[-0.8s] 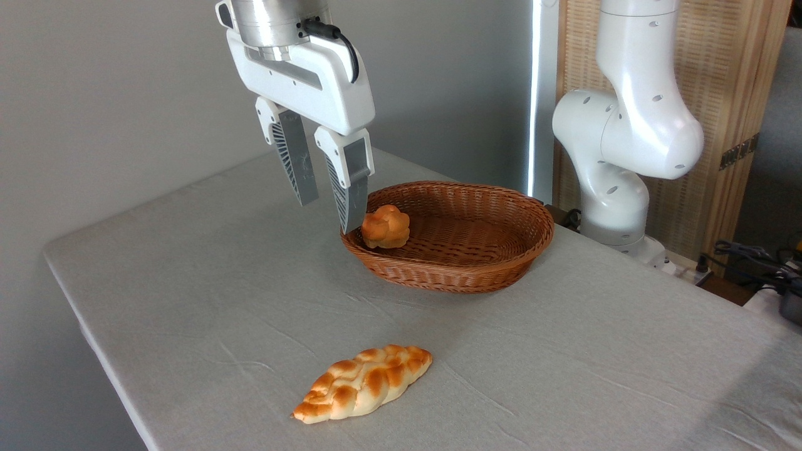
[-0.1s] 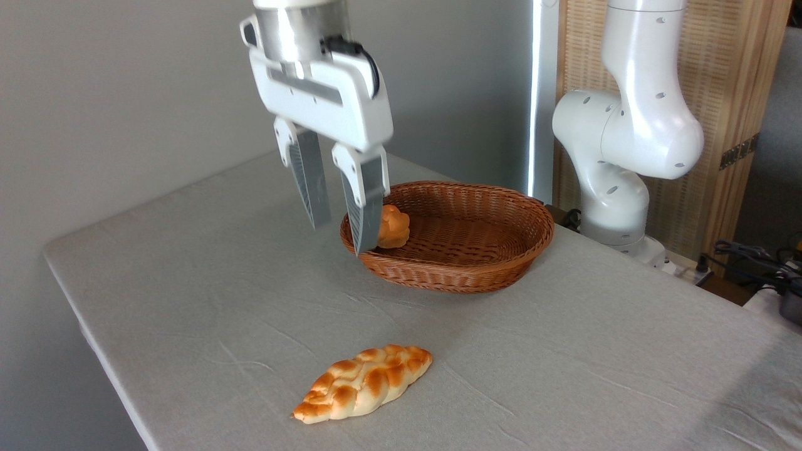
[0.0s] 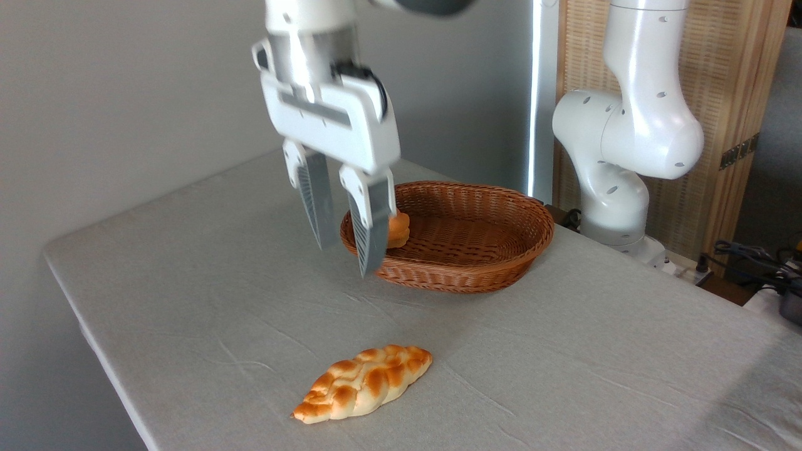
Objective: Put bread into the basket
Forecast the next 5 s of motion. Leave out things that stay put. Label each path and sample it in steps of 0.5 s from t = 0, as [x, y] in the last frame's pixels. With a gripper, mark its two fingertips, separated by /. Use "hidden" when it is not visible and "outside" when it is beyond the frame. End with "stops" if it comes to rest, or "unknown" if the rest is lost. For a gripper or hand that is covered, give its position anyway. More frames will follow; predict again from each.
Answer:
braided bread loaf: [363, 382] [363, 382] [363, 382] [363, 382] [363, 382] [362, 383] [361, 383] [383, 294] [415, 218] [470, 211] [479, 247]
robot gripper: [327, 247]/[370, 276] [364, 338]/[400, 367] [349, 353]/[386, 385] [343, 353]/[381, 387] [348, 361]/[385, 395] [352, 367]/[384, 402] [353, 371]/[380, 406] [375, 282]/[399, 308] [406, 209]/[428, 226] [459, 201]/[478, 217] [452, 209]/[477, 228]

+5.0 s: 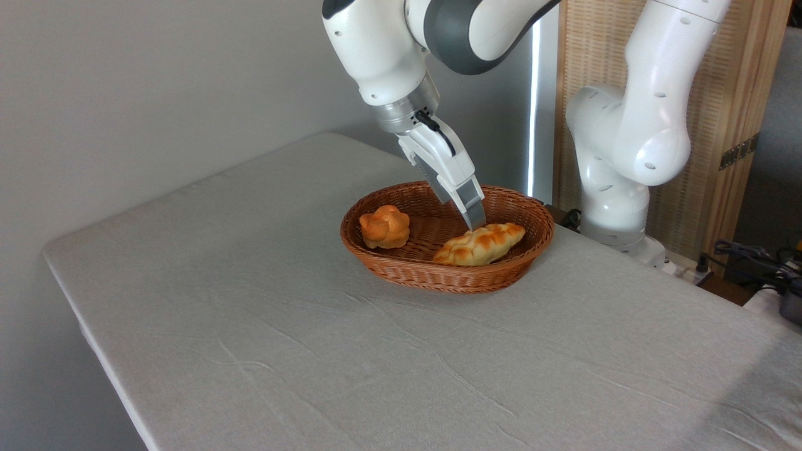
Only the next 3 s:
robot gripper: [452, 209]/[477, 228] [362, 167]/[407, 198] [293, 195]/[337, 225] [294, 193]/[336, 222] [295, 197]/[338, 226] [296, 202]/[340, 230] [297, 205]/[342, 233]

